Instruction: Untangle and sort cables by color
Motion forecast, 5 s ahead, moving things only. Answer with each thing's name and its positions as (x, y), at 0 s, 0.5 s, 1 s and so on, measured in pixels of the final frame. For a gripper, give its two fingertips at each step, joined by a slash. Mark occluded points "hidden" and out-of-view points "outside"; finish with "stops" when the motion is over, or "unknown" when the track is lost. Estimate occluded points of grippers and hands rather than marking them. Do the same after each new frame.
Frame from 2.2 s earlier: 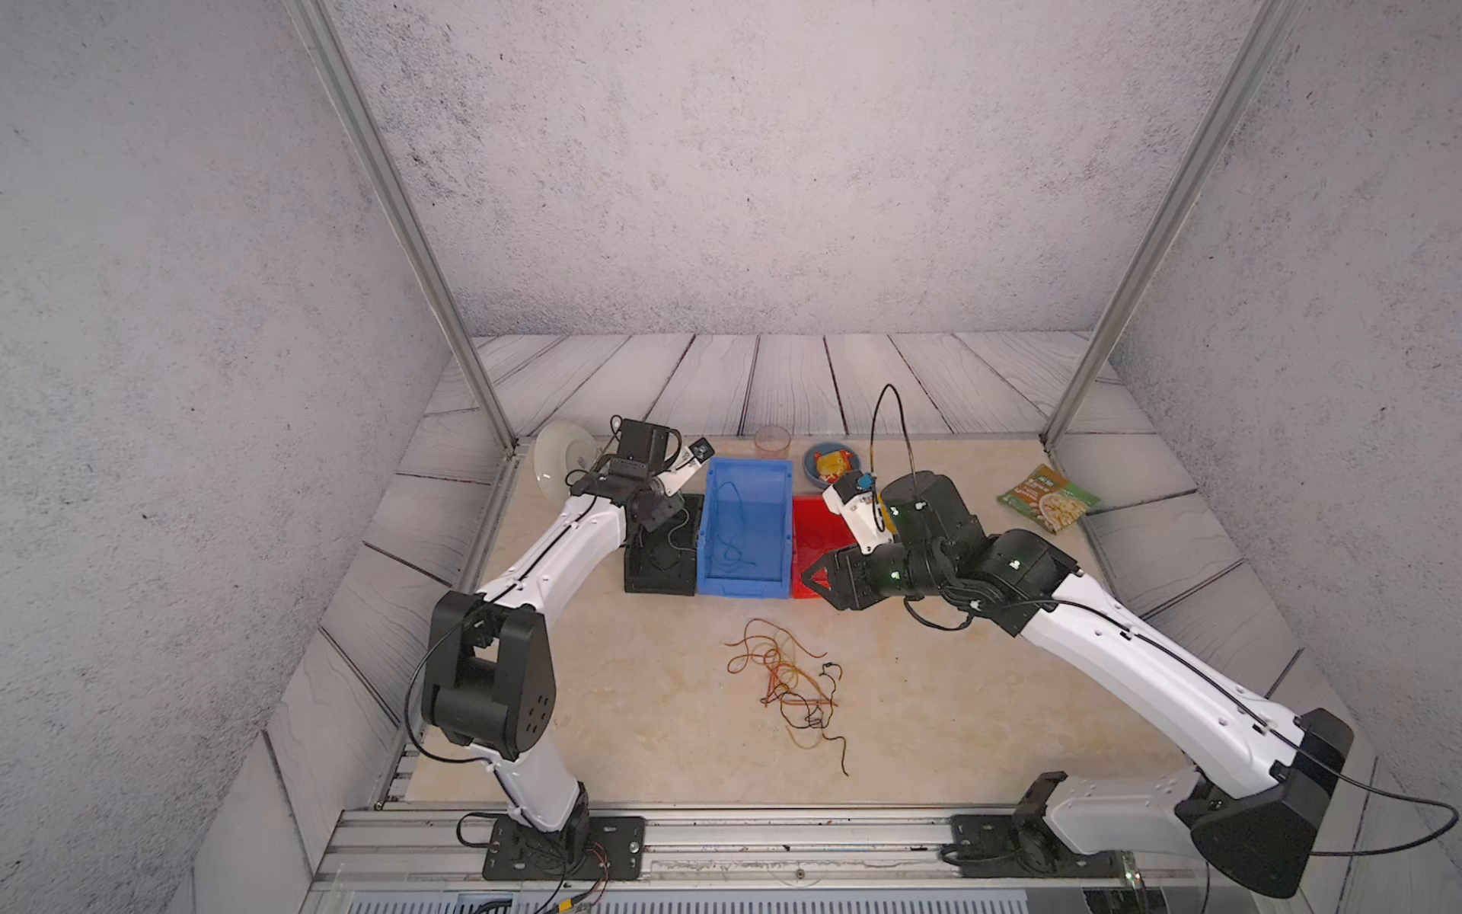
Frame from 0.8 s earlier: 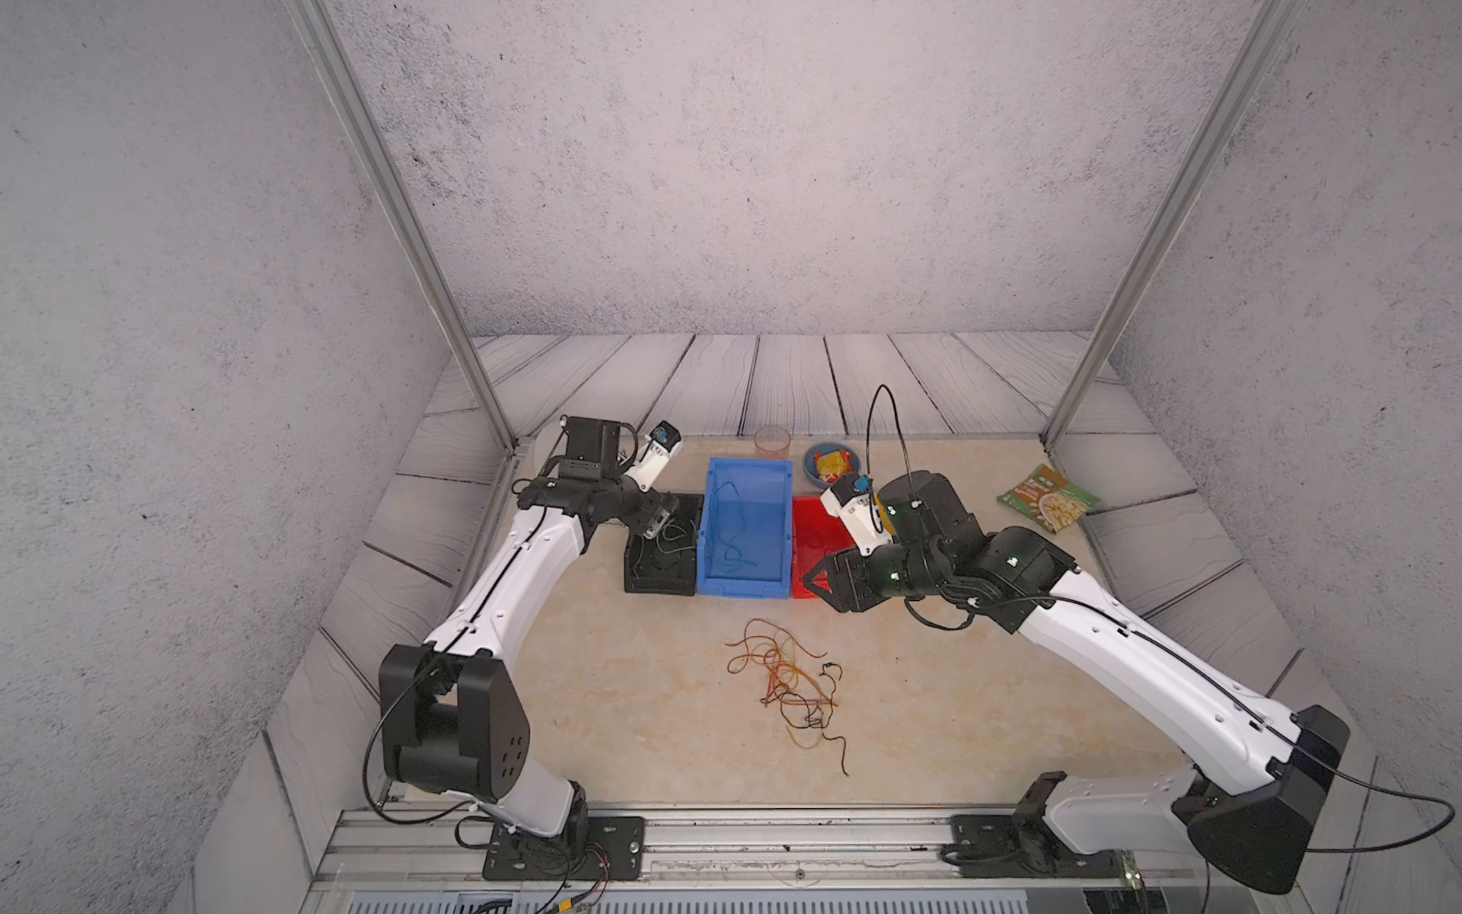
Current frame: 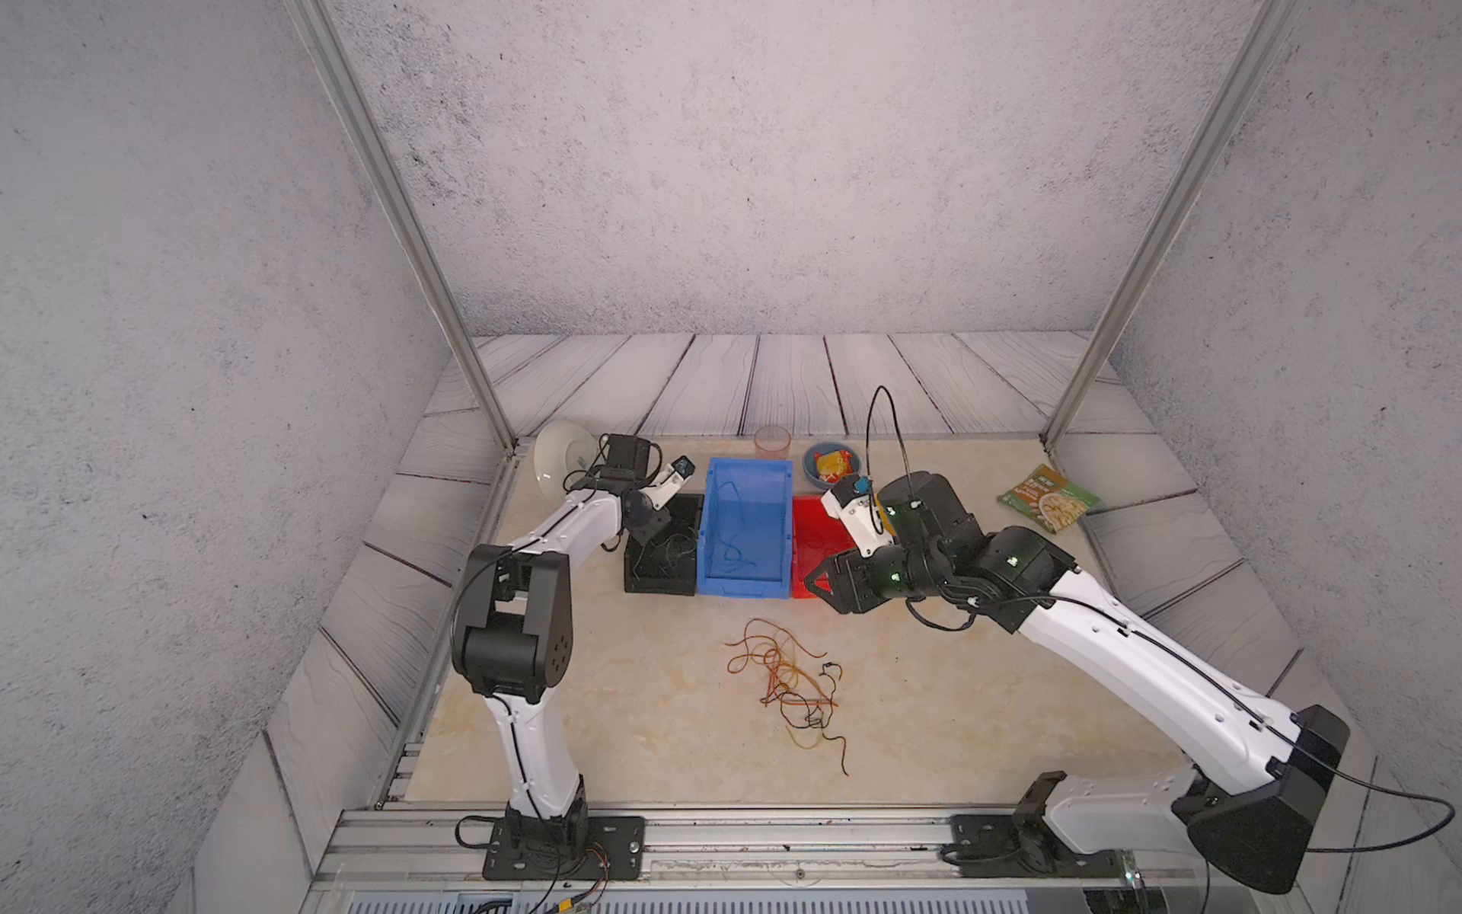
red cable: (768, 651) (768, 651) (768, 651) (774, 643) (791, 621) (809, 589) (828, 549) stops
robot's left gripper: (647, 508)/(656, 519) (618, 465)/(641, 487) (579, 471)/(622, 492) (596, 517)/(636, 536) (615, 522)/(651, 542) (643, 529)/(674, 554) (655, 560)/(682, 588) (657, 564)/(683, 593) (668, 576)/(693, 608) (690, 588)/(711, 624) (696, 608)/(713, 650)
robot's right gripper: (806, 584)/(832, 573) (812, 626)/(840, 610) (815, 664)/(837, 646) (818, 663)/(821, 661) (825, 630)/(825, 630) (853, 520)/(854, 520) (855, 520)/(856, 520) (850, 524)/(851, 524) (828, 556)/(845, 551) (848, 549)/(879, 537) (816, 671)/(836, 652)

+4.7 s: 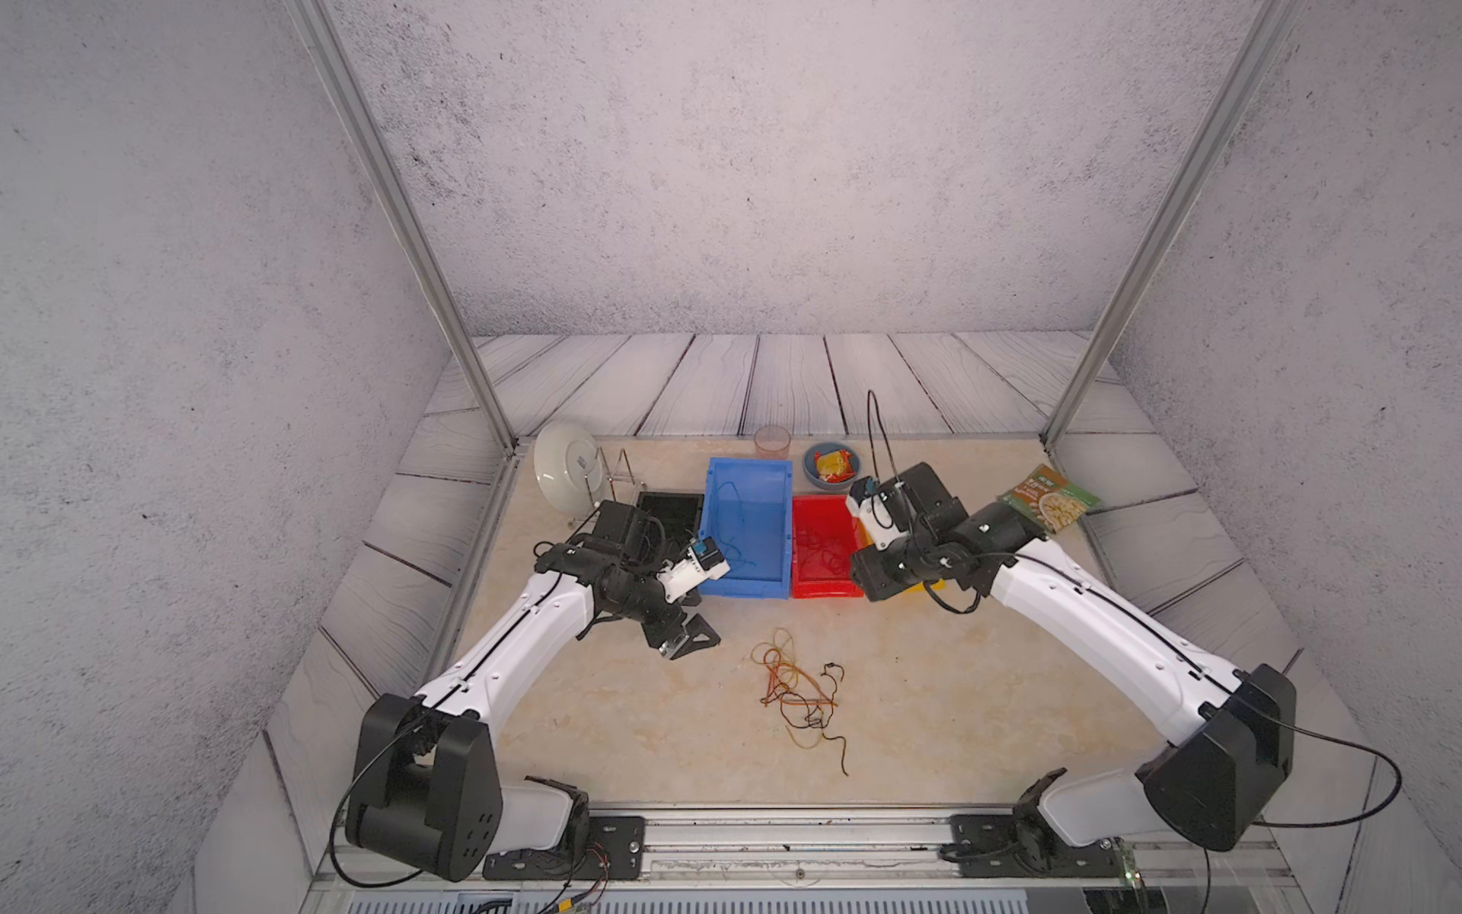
black cable: (816, 706) (816, 706) (809, 691) (796, 660) (783, 628) (779, 654) (768, 660) (756, 665) stops
red cable: (788, 685) (788, 685) (788, 660) (788, 612) (788, 564) (786, 560) (774, 551) (763, 551) stops
yellow cable: (790, 683) (790, 683) (790, 663) (789, 622) (788, 580) (786, 583) (772, 576) stops
robot's left gripper: (698, 602)/(717, 641) (694, 615)/(710, 657) (694, 615)/(710, 658) (700, 607)/(715, 649) (721, 577)/(737, 615) (730, 561)/(740, 606) (739, 546)/(751, 585) (746, 537)/(750, 567) (747, 553)/(745, 592) (750, 540)/(750, 583) (744, 557)/(744, 562)
robot's right gripper: (850, 579)/(879, 565) (815, 690)/(833, 671) (815, 710)/(823, 701) (804, 662)/(804, 662) (791, 601)/(792, 601) (786, 602)/(787, 601) (774, 595)/(775, 595) (768, 602)/(768, 601) stops

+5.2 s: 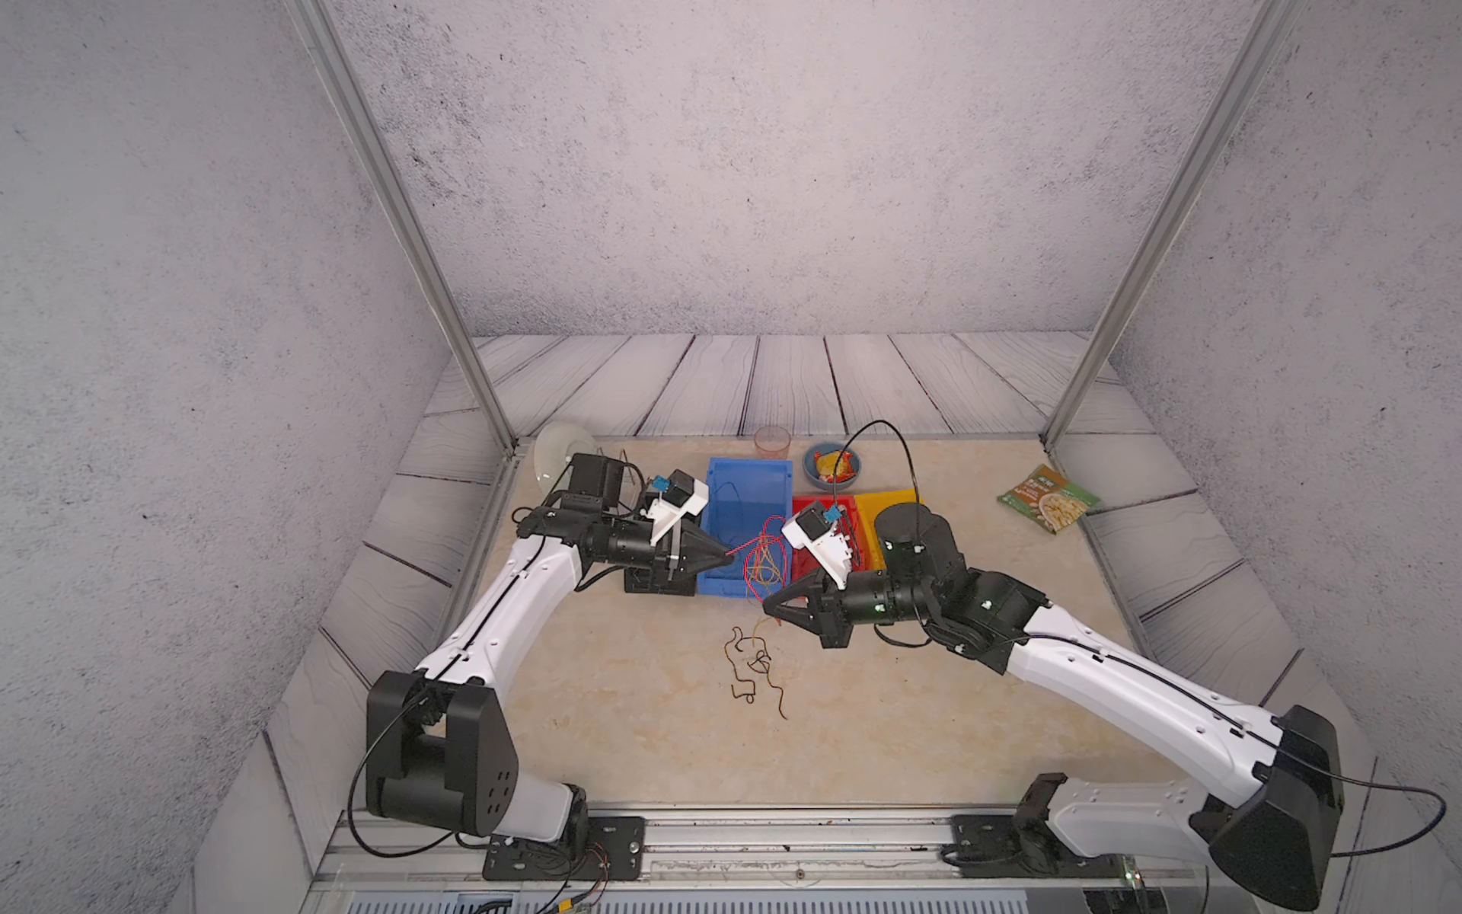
black cable: (752, 665) (754, 667) (752, 670) (752, 667) (790, 670) (797, 665) (793, 676) stops
red cable: (765, 558) (765, 555) (758, 553) (765, 548) (811, 553) (816, 542) (868, 601) (854, 585) (841, 569) (827, 553) (826, 553)
yellow cable: (763, 578) (765, 578) (756, 574) (761, 574) (738, 594) (715, 599) (660, 569) (661, 569) (662, 569) (662, 569) (711, 564)
robot's left gripper: (733, 556)/(733, 556) (736, 549)/(732, 599) (744, 546)/(742, 584) (739, 576)/(739, 577) (706, 595)/(706, 596) (692, 595)/(692, 596) (650, 561)/(650, 561) (645, 579)/(645, 580) (644, 579)/(644, 580) (646, 557)/(646, 557) (709, 524)/(709, 525)
robot's right gripper: (764, 608)/(765, 607) (766, 605)/(766, 604) (759, 603)/(760, 602) (770, 588)/(771, 587) (813, 545)/(814, 545) (824, 548)/(824, 548) (863, 605)/(864, 604) (844, 549)/(845, 549) (817, 532)/(818, 532) (814, 559)/(831, 554) (803, 532)/(826, 508)

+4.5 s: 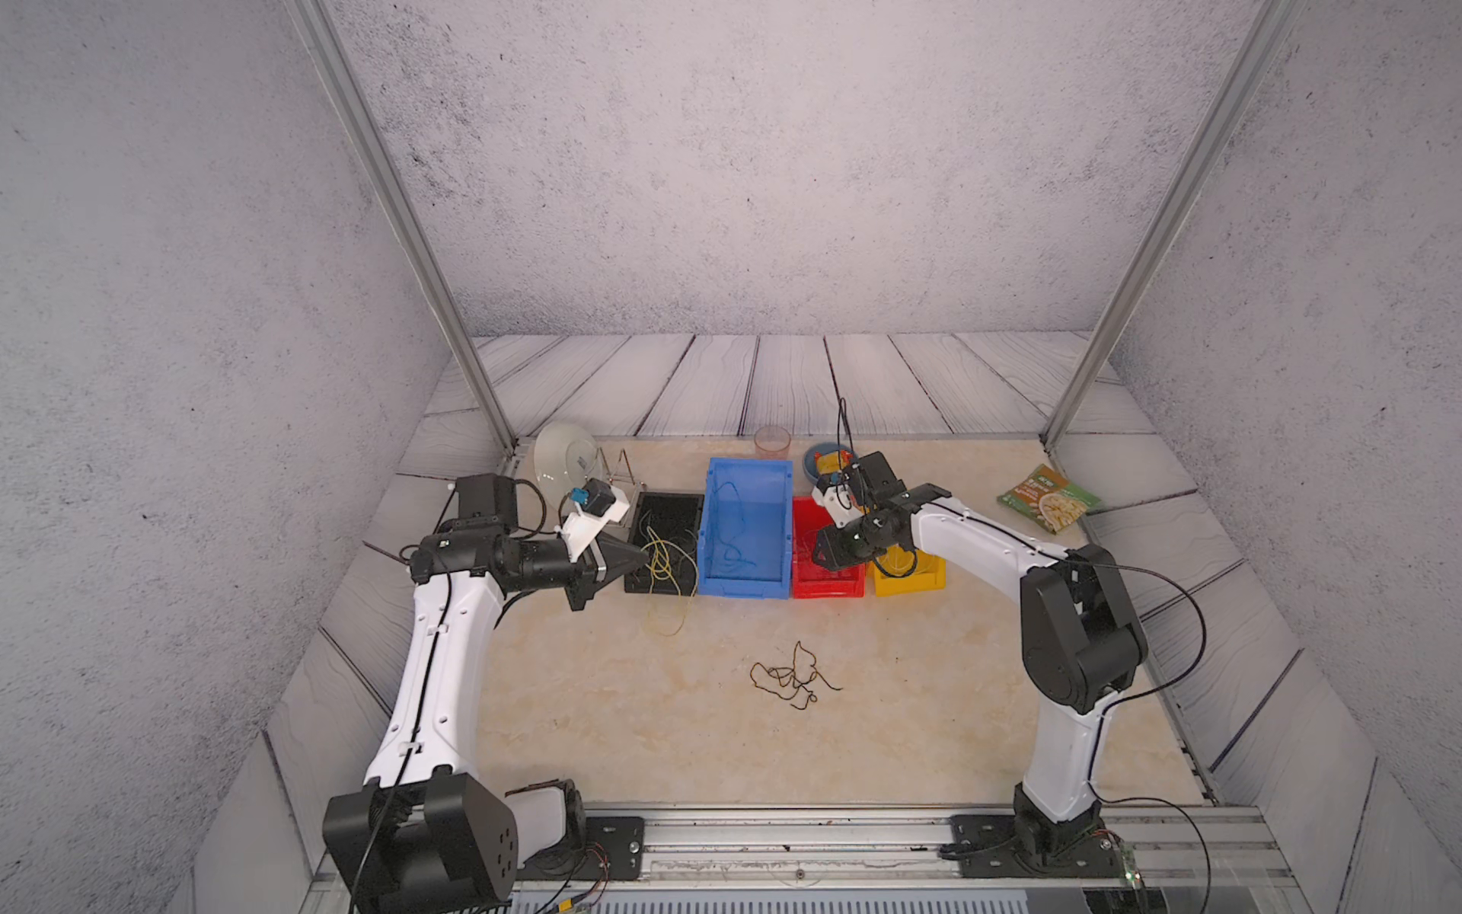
yellow cable: (662, 569) (711, 564) (767, 558) (856, 548) (909, 546) (898, 553) (895, 558) (894, 560) (893, 562) (896, 556) (898, 551)
robot's left gripper: (646, 557)/(646, 557) (709, 524)/(709, 525) (731, 540)/(731, 540) (725, 519)/(737, 554) (760, 574)/(771, 619) (795, 632)/(794, 687) (798, 643)/(793, 696) (789, 665)/(785, 686) (782, 659)/(782, 660) (750, 607)/(751, 635) (771, 637)/(771, 675)
robot's right gripper: (814, 559)/(831, 554) (803, 532)/(826, 508) (758, 559)/(765, 544) (805, 512)/(805, 511) (928, 479)/(929, 479) (898, 527)/(899, 527) (895, 543)/(914, 542) (918, 513)/(942, 512) (892, 595)/(912, 608) (885, 594)/(897, 606) (901, 584)/(901, 585)

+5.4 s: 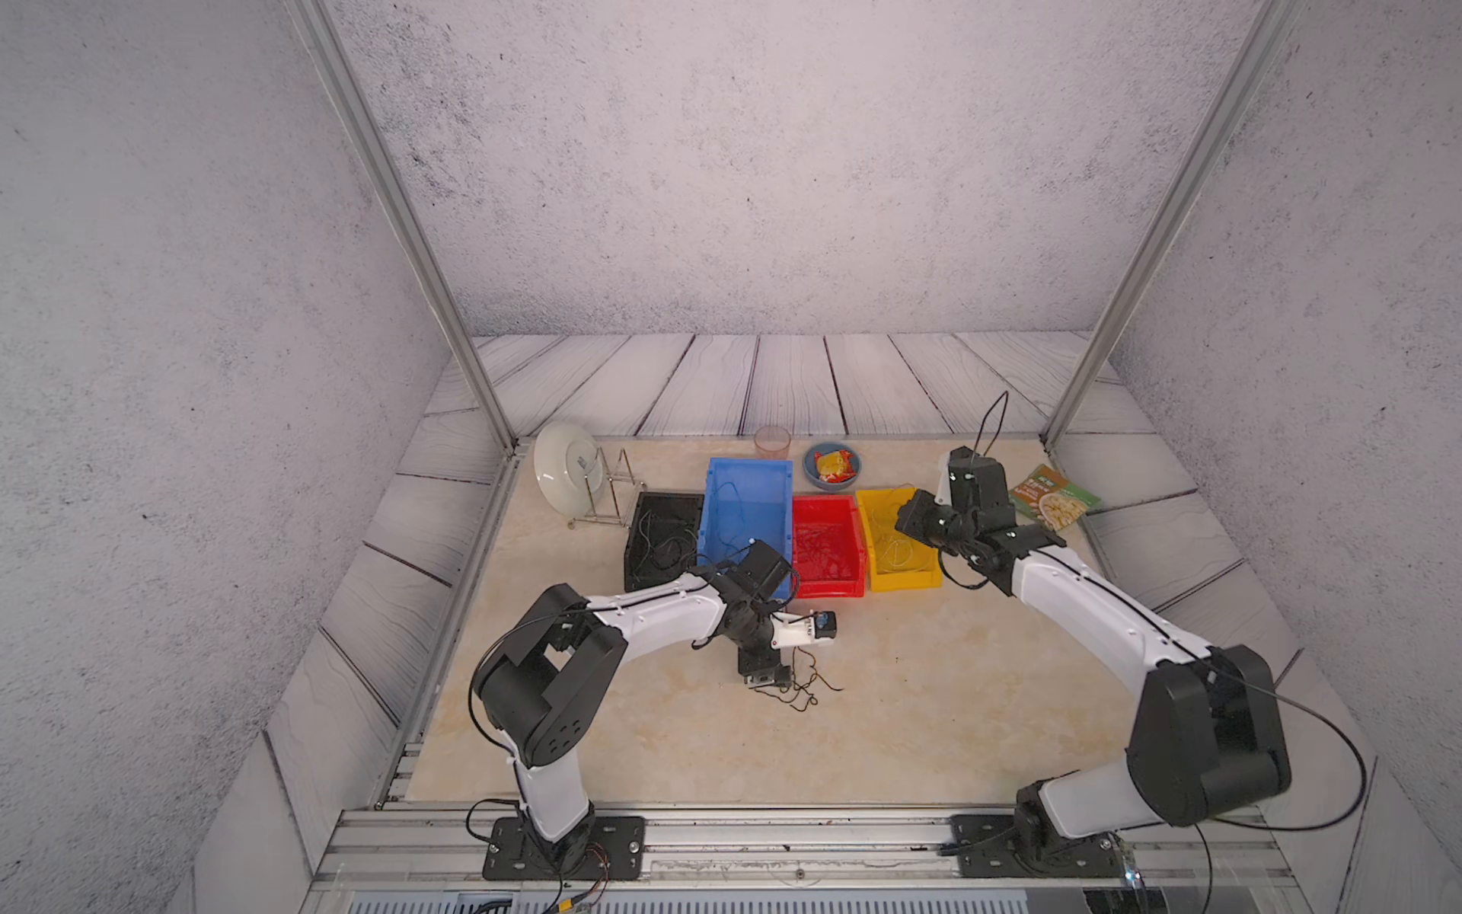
black cable: (793, 679) (793, 681) (780, 669) (756, 643) (726, 610) (692, 572) (665, 542) stops
robot's left gripper: (786, 640)/(789, 685) (789, 670)/(789, 670) (780, 654)/(780, 655) (756, 612)/(756, 612) (711, 545)/(711, 545) (665, 491)/(666, 491) (667, 497)/(667, 497) (675, 517)/(689, 536) (625, 457)/(670, 491) (569, 561)/(620, 564) (587, 561)/(636, 567)
robot's right gripper: (903, 512)/(904, 512) (901, 532)/(902, 532) (893, 547)/(914, 551) (913, 506)/(945, 510) (923, 491)/(957, 492) (915, 482)/(947, 481) (917, 501)/(946, 498) (914, 528)/(943, 523) (955, 519)/(997, 515) (976, 559)/(1044, 565) (959, 564)/(1019, 570)

